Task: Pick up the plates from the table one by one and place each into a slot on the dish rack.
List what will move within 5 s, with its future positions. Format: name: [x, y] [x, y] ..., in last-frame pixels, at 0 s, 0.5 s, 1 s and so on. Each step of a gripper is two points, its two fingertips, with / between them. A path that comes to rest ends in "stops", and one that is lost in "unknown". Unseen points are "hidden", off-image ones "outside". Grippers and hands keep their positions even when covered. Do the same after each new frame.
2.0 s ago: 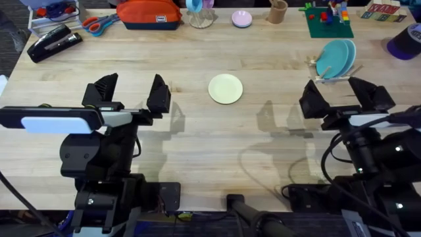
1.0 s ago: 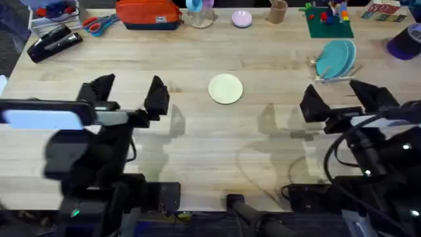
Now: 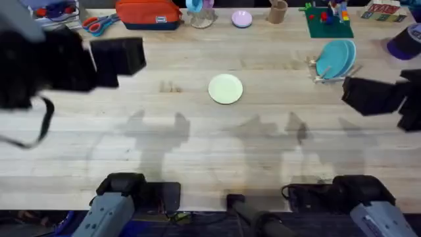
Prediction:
pale yellow plate: [226, 89] [226, 89] [226, 89] [226, 89] [226, 89] [226, 89] [226, 89] [228, 87] [231, 86] stops
robot's left gripper: [75, 41]/[130, 44] [98, 41]/[145, 42] [104, 48]/[149, 48] [127, 50]/[127, 50] [169, 64]/[169, 64] [193, 67]/[193, 67] [214, 73]/[214, 73] [216, 73]/[216, 73] [215, 87]/[215, 87] [221, 86]/[221, 86] [221, 85]/[221, 85]
robot's right gripper: [352, 78]/[404, 73] [339, 69]/[385, 63] [333, 71]/[377, 65] [333, 71]/[377, 66] [333, 71]/[377, 66] [333, 71]/[377, 66] [333, 71]/[377, 66] [333, 71]/[377, 66] [333, 71]/[377, 66] [333, 71]/[377, 66] [321, 68]/[359, 66]

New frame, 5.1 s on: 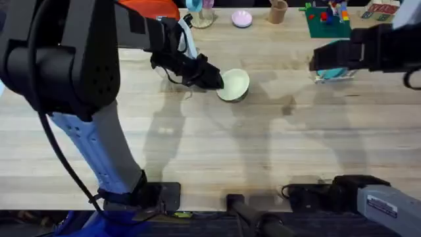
pale yellow plate: [233, 84] [233, 84] [234, 84] [234, 84] [233, 83] [233, 83] [232, 82] [237, 80] [259, 72] [304, 54] [346, 40]
robot's left gripper: [221, 85]/[221, 85] [222, 85]/[222, 85] [222, 85]/[222, 85] [222, 85]/[222, 85] [222, 85]/[222, 85] [222, 85]/[222, 85] [222, 84]/[222, 84] [218, 85]/[218, 85] [201, 67]/[201, 67] [174, 63]/[174, 63] [151, 60]/[184, 70]
robot's right gripper: [314, 67]/[350, 66] [293, 62]/[321, 68] [264, 69]/[289, 74] [241, 77]/[263, 80] [230, 76]/[252, 81] [237, 80]/[240, 81] [237, 77]/[237, 77] [235, 77]/[235, 77] [256, 68]/[256, 68] [313, 33]/[313, 33] [348, 32]/[348, 32]

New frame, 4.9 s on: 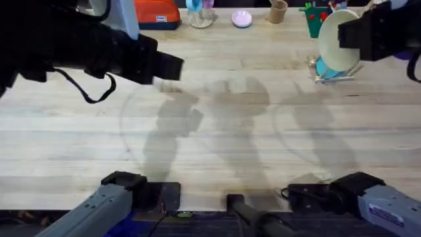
pale yellow plate: [341, 40] [368, 40] [396, 40] hidden hidden hidden hidden [420, 42] [420, 38] [415, 34] [408, 34]
robot's left gripper: [161, 63]/[174, 66] [149, 60]/[186, 70] stops
robot's right gripper: [347, 32]/[347, 32] [349, 31]/[349, 31] [403, 26]/[403, 26] outside outside outside outside outside outside outside outside

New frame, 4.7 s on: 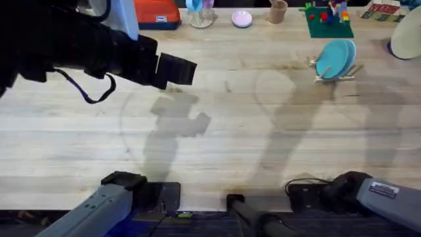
pale yellow plate: [412, 32] [404, 35] [396, 38] [385, 42] [374, 46] [365, 52] [360, 56] [358, 57] stops
robot's right gripper: outside [420, 25]/[420, 25] [406, 31]/[406, 31] [385, 33]/[385, 33] [382, 38]/[382, 38] [373, 43]/[373, 43] [362, 53]/[362, 53] [360, 52]/[365, 52] [362, 49]/[367, 48] [387, 26]/[394, 25] outside

